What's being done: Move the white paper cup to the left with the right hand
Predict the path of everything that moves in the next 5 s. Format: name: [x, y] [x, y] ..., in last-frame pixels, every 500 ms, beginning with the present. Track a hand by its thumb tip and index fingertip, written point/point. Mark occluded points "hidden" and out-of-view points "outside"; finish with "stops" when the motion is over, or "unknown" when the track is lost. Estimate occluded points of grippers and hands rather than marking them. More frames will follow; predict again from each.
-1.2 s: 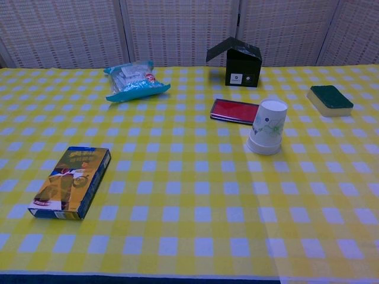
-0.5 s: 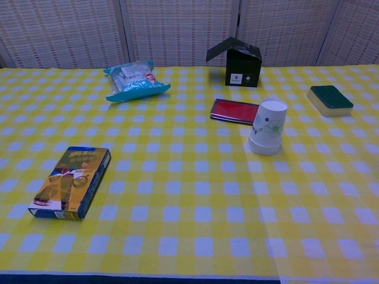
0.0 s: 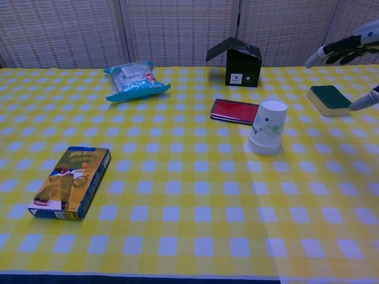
white floral paper cup: [268, 123] [268, 123] [268, 123] [268, 122] [267, 112] [259, 82] [238, 89] [213, 125] [220, 131] stops
five-fingered robot hand: [350, 108]/[306, 66] [311, 105]/[278, 74] [288, 115]/[263, 92] [280, 115]/[261, 99] [279, 103]/[262, 90] [273, 71]/[256, 56] [250, 78]/[235, 62] [220, 117]/[207, 104] [227, 122]/[213, 110] [238, 113]/[212, 73] [271, 86]/[238, 38]

